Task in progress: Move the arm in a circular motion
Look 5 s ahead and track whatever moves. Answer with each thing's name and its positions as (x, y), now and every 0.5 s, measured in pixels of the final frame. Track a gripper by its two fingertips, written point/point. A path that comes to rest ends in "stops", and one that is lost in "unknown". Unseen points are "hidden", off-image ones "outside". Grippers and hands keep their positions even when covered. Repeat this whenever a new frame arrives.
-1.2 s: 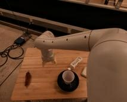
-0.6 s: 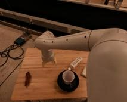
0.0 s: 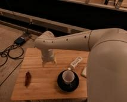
robot's right gripper: (45, 67)/(57, 66) (45, 67)/(57, 66) (44, 68)/(57, 66) (46, 70)/(59, 68) (58, 66)/(70, 66) (64, 58)/(75, 59) (61, 52)/(71, 52) (51, 51)/(61, 50) (40, 57)/(50, 54) (36, 66)/(47, 62) (43, 72)/(55, 68)

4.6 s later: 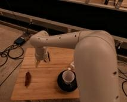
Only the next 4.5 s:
robot's right gripper: (37, 68)/(48, 63) (45, 72)/(57, 68) (57, 68)/(69, 66) (65, 61)/(76, 60) (61, 54)/(71, 53) (51, 53)/(60, 51) (41, 59)/(51, 55) (36, 69)/(46, 63) (44, 74)/(56, 69) (49, 73)/(61, 69)

